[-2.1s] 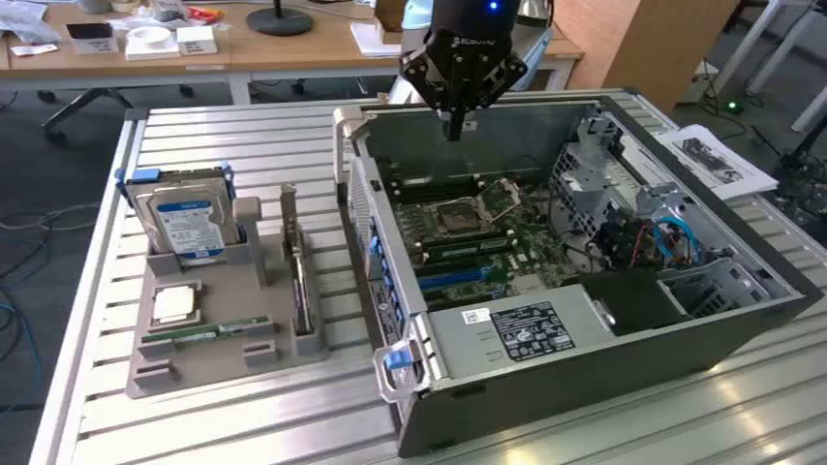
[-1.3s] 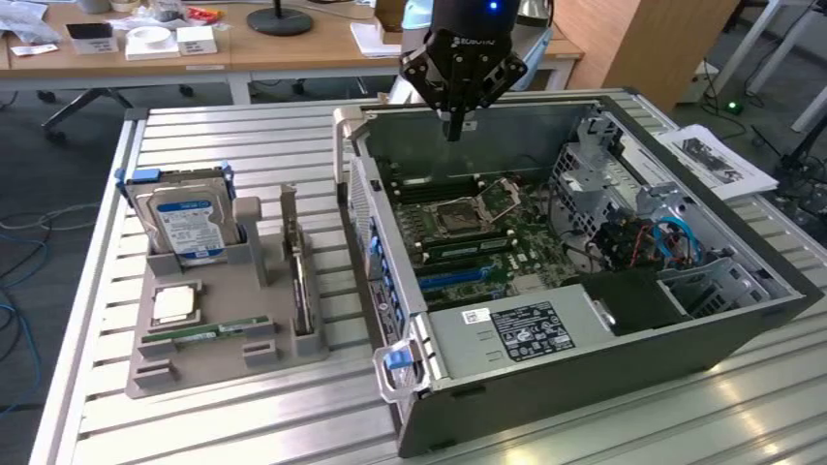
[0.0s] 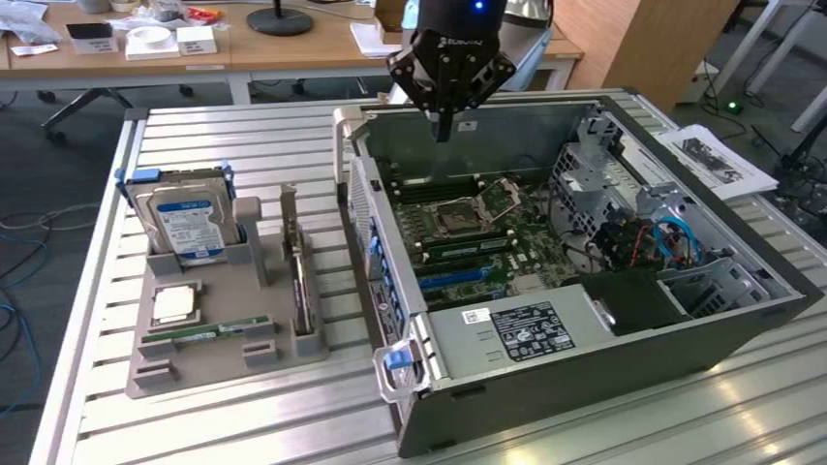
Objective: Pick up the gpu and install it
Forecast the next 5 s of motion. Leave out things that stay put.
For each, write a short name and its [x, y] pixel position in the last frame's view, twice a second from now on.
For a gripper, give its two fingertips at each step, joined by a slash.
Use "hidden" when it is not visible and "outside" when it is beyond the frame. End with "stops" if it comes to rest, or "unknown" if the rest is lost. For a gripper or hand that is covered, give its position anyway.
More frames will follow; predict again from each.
gripper: [438, 137]/[437, 137] [431, 138]/[430, 138] [422, 139]/[422, 139] [414, 140]/[413, 140] [407, 140]/[407, 140] [402, 141]/[401, 141] [396, 141]/[395, 141] [389, 142]/[388, 142] [383, 143]/[382, 143] [375, 144]/[375, 144] [367, 144]/[367, 145]

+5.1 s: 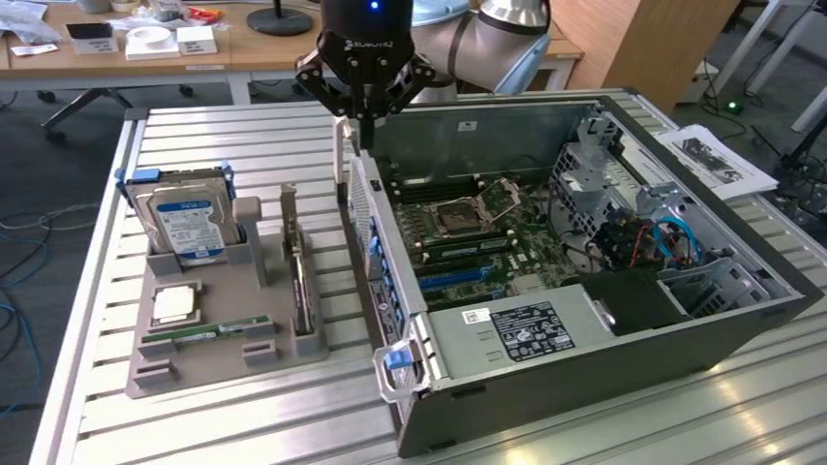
gripper: [365, 145]/[365, 145] [355, 146]/[354, 146] [344, 148]/[344, 148] [334, 149]/[333, 149] [324, 151]/[323, 151] [314, 152]/[313, 152] [304, 153]/[304, 154] [295, 155]/[295, 155] [288, 156]/[287, 156] stops

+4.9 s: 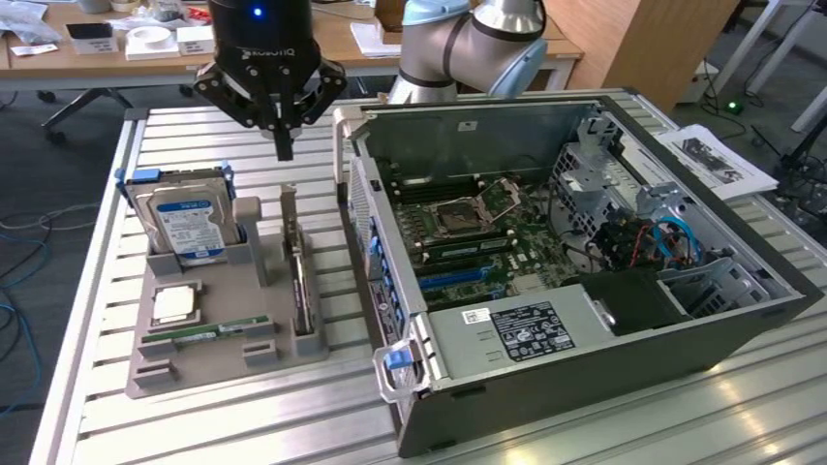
gripper: [287, 157]/[286, 157] [287, 160]/[286, 160] [287, 165]/[286, 165] [287, 169]/[286, 169] [287, 172]/[286, 172] [287, 174]/[286, 174] [287, 177]/[286, 177] [288, 182]/[287, 183] [286, 185]/[286, 185] [284, 187]/[283, 187] [280, 188]/[279, 188]

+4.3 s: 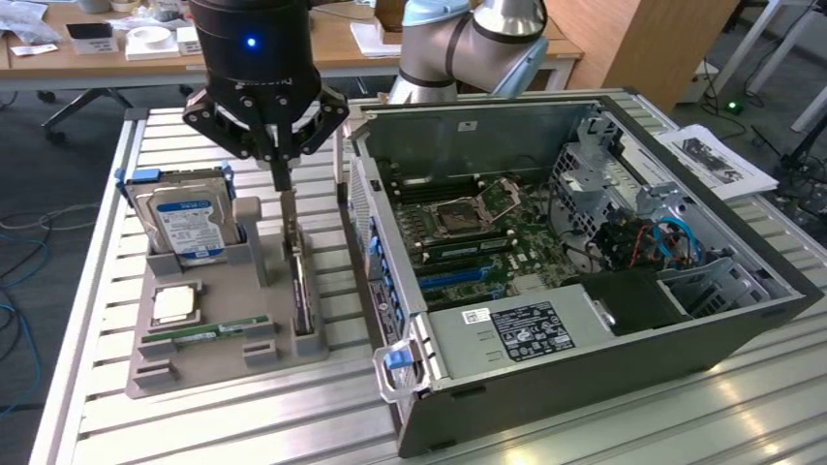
gripper: [285, 186]/[284, 186] [281, 188]/[281, 188] [279, 188]/[278, 188] [278, 188]/[278, 188] [278, 188]/[278, 188] [282, 188]/[275, 189] [292, 187]/[264, 189] stops

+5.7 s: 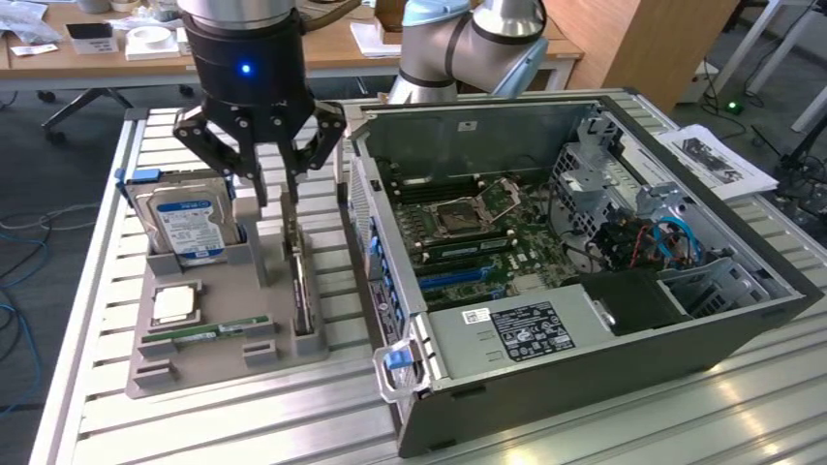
gripper: [294, 199]/[266, 202] [295, 205]/[268, 207] [295, 209]/[269, 211] [295, 210]/[269, 212] [295, 210]/[269, 212] [296, 210]/[269, 213] [296, 214]/[269, 216] [296, 218]/[270, 220] [297, 222]/[271, 224] [298, 226]/[272, 229] [298, 230]/[273, 232]

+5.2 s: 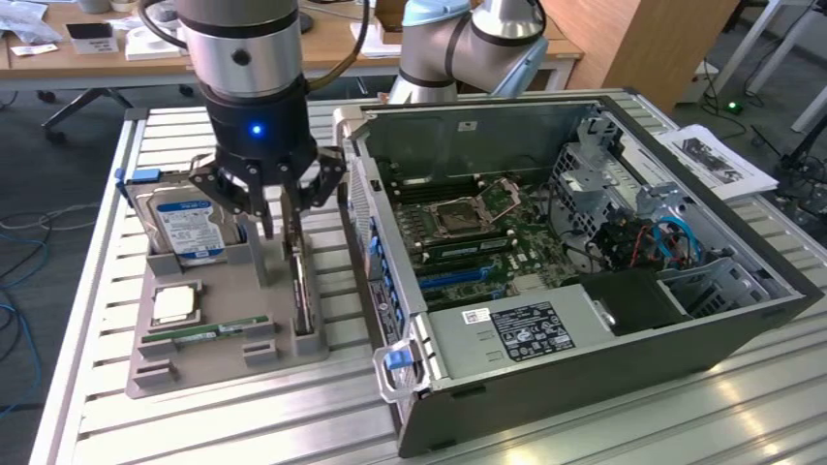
gripper: [298, 231]/[273, 233] [299, 233]/[273, 235] [299, 235]/[274, 238] [299, 238]/[275, 241] [299, 239]/[275, 241] [300, 240]/[275, 243] [300, 243]/[275, 245] [301, 243]/[275, 245] [304, 242]/[272, 245] stops

